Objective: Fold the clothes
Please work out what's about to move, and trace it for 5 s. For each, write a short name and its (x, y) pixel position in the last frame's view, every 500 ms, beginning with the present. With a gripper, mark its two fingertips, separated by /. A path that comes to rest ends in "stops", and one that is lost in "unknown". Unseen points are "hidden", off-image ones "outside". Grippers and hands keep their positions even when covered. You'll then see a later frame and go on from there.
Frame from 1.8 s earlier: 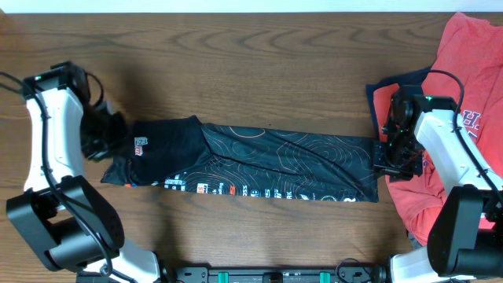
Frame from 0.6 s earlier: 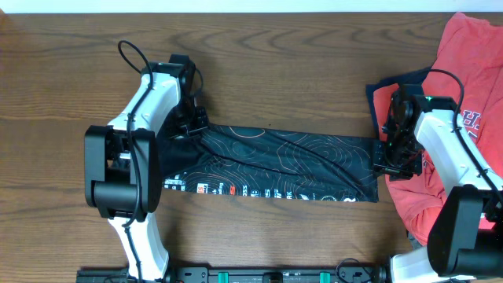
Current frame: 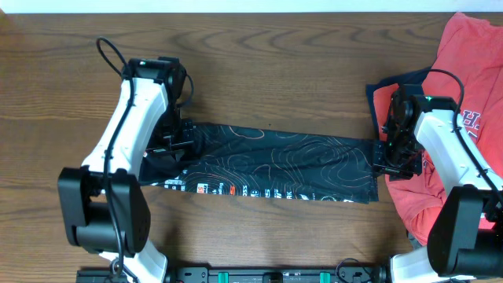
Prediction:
robot's left gripper: (176, 160)/(177, 160) (185, 178)/(186, 178) (174, 163)/(191, 162) (157, 153)/(172, 148) (146, 159)/(160, 152) (127, 166)/(142, 155) (128, 168)/(146, 155) (122, 165)/(141, 150) (123, 172)/(143, 158) stops
robot's right gripper: (375, 176)/(389, 179) (375, 176)/(389, 179) (371, 177)/(391, 181) (361, 169)/(383, 174) (358, 169)/(386, 176) (346, 170)/(372, 177) (332, 163)/(354, 166) (344, 172)/(344, 172) (380, 145)/(380, 145) (313, 157)/(313, 157) (282, 157)/(282, 157)

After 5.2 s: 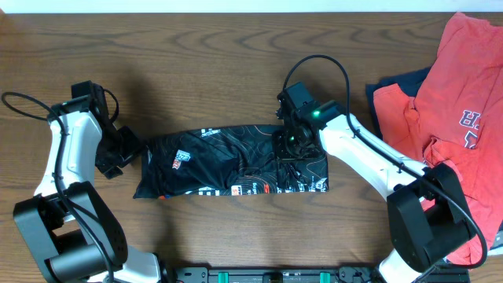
robot's left gripper: (123, 172)/(142, 158) (123, 173)/(143, 158) (123, 173)/(143, 159) (123, 173)/(143, 159) (123, 174)/(143, 160) (123, 174)/(143, 160) (123, 174)/(143, 160) (123, 174)/(143, 160) (123, 175)/(143, 160) (116, 163)/(145, 147) (134, 170)/(163, 158)
robot's right gripper: (277, 157)/(280, 157) (267, 151)/(284, 149) (280, 151)/(296, 150) (279, 146)/(279, 146) (250, 147)/(263, 145) (281, 161)/(296, 158) (282, 163)/(295, 160) (272, 168)/(272, 168) (252, 182)/(260, 177) (293, 145)/(311, 140) (306, 145)/(326, 142)

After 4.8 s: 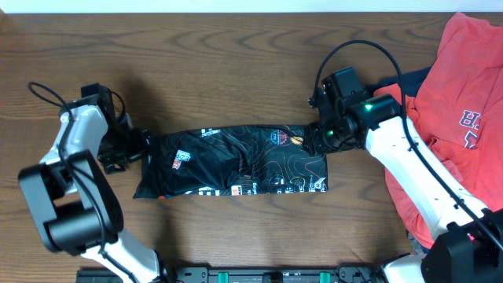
black printed jersey: (234, 160) (234, 160) (230, 160) (208, 161) (206, 163) (221, 164) (226, 164) (229, 165) (231, 165) (234, 165) (247, 164)
robot's left gripper: (127, 169)/(156, 156) (143, 169)/(168, 158) (171, 168)/(175, 166) (123, 155)/(124, 154) (166, 153)/(167, 153) (222, 150)/(223, 150) (237, 148)/(248, 147) (194, 121)/(210, 117) (176, 127)/(191, 122) (178, 140)/(193, 135) (183, 161)/(195, 157)
robot's right gripper: (305, 146)/(324, 143) (308, 144)/(328, 141) (309, 145)/(328, 142) (317, 143)/(336, 141) (324, 142)/(344, 141) (325, 145)/(345, 144) (325, 145)/(345, 145) (290, 140)/(311, 134) (227, 176)/(245, 162) (250, 178)/(250, 178) (281, 167)/(285, 166)

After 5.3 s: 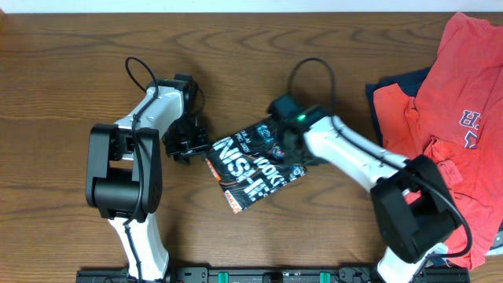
black printed jersey: (256, 163) (256, 163) (256, 163) (252, 166) (254, 169) (254, 169) (242, 155) (221, 130) (137, 120) (114, 117) (111, 117)
robot's left gripper: (189, 164)/(202, 161) (185, 133)/(201, 129) (210, 136)/(227, 133) (207, 170)/(224, 168) (204, 164)/(235, 155) (222, 130)/(251, 126) (258, 155)/(261, 155) (203, 112)/(203, 112) (79, 127)/(84, 108) (64, 133)/(74, 100) (129, 135)/(159, 115)
robot's right gripper: (306, 159)/(311, 159) (317, 176)/(324, 177) (286, 178)/(295, 179) (286, 173)/(297, 174) (308, 153)/(326, 154) (310, 156)/(328, 157) (310, 158)/(329, 159) (313, 164)/(332, 164) (314, 165)/(333, 165) (310, 165)/(334, 166) (316, 164)/(339, 168)

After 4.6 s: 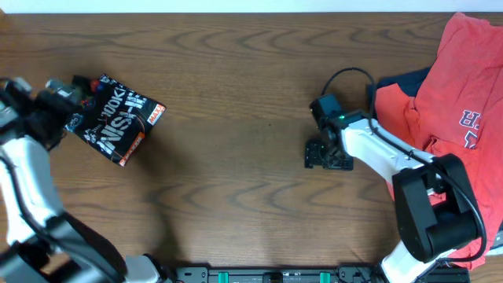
black printed jersey: (114, 117) (110, 117) (105, 113) (97, 107) stops
robot's left gripper: (64, 120)/(82, 89) (140, 147)/(167, 129) (140, 132)/(165, 117) (143, 124)/(170, 108) (195, 161)/(227, 153) (172, 163)/(211, 156) (155, 173)/(200, 175) (143, 183)/(189, 185) stops
robot's right gripper: (310, 164)/(334, 166) (317, 165)/(339, 169) (318, 166)/(340, 170) (316, 164)/(339, 169) (321, 139)/(350, 143) (337, 129)/(367, 136) (362, 164)/(403, 168) (365, 201)/(407, 206) (369, 188)/(413, 190) (368, 165)/(416, 156) (356, 163)/(400, 152)

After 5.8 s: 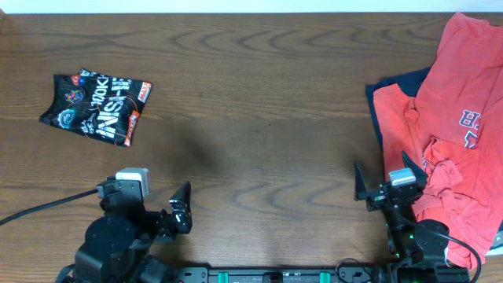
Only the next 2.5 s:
robot's left gripper: (143, 183)/(188, 184) (126, 196)/(171, 189) (120, 177)/(162, 167) (133, 160)/(175, 157) stops

